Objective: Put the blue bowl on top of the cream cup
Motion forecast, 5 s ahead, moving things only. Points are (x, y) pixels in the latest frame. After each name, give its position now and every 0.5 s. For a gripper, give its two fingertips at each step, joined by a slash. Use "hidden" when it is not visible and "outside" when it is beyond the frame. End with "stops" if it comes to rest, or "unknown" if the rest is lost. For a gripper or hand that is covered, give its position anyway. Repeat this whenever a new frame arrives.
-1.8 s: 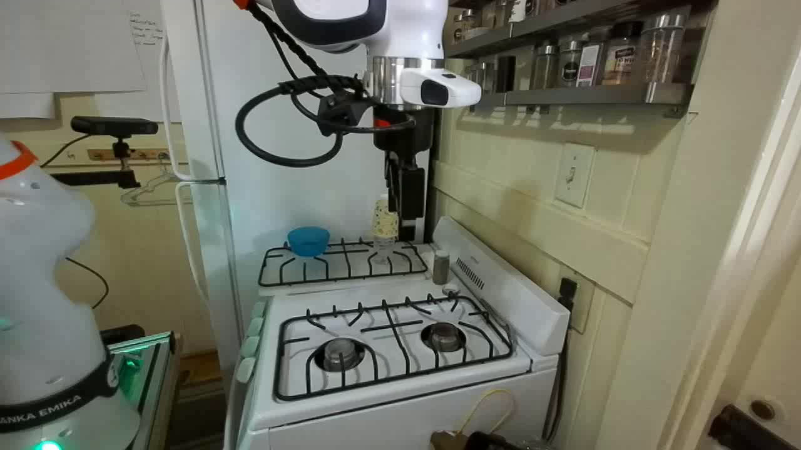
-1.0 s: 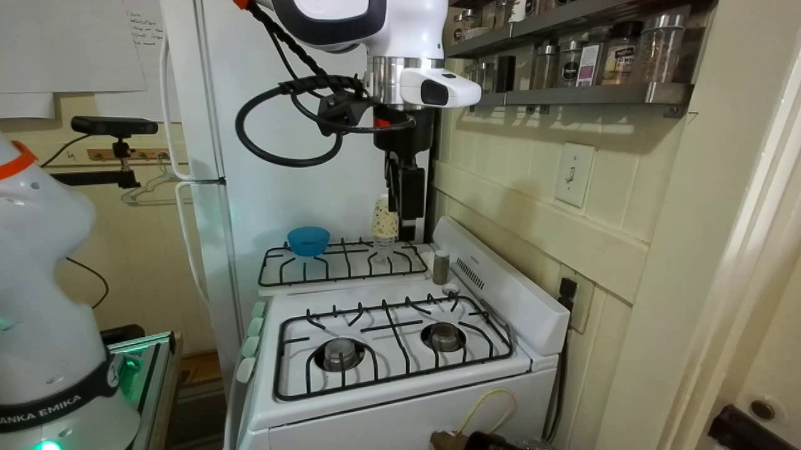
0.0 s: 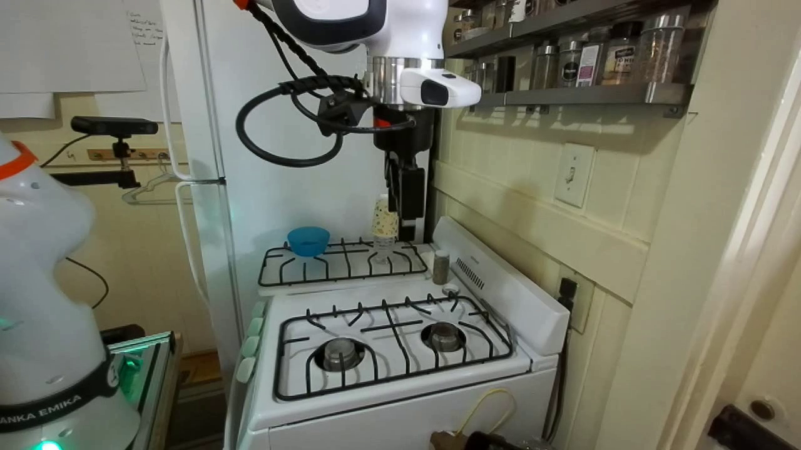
blue bowl: (308, 241) (308, 241) (308, 241) (308, 241) (308, 241) (308, 241) (303, 239) (306, 222) (315, 200) (325, 180) (343, 171)
gripper: (406, 241)/(395, 214) (385, 241)/(366, 219) (349, 244)/(324, 228) (340, 239)/(312, 227) (344, 239)/(316, 228) (327, 248)/(306, 240) (320, 249)/(315, 247) (324, 228)/(322, 228) (335, 194)/(334, 194) (339, 183)/(338, 183) (378, 173)/(377, 172)

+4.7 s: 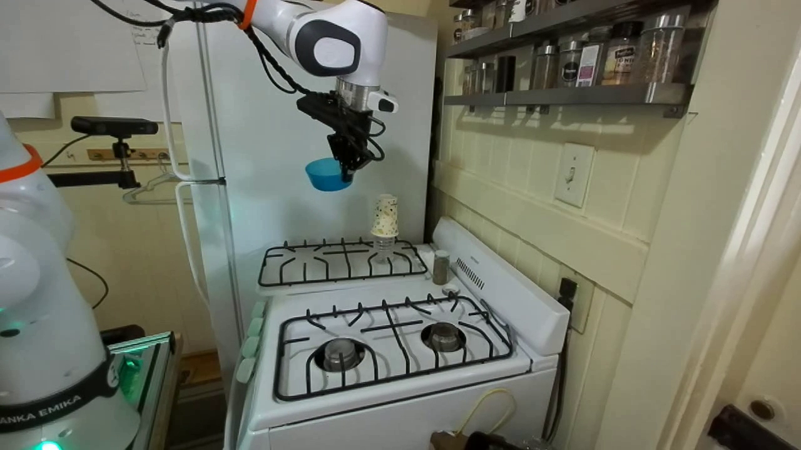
blue bowl: (328, 174) (351, 169) (373, 165) (384, 169) (386, 182) (386, 186) (386, 186) (385, 186) (390, 190) (397, 189) (386, 177)
gripper: (347, 183)/(346, 182) (386, 172)/(385, 172) (388, 173)/(387, 172) (396, 182)/(396, 181) (395, 191)/(394, 191) (398, 190)/(398, 190) (397, 192)/(397, 191) (394, 194)/(394, 193) (399, 196)/(392, 189) (398, 191)/(395, 187) (397, 182)/(396, 181)

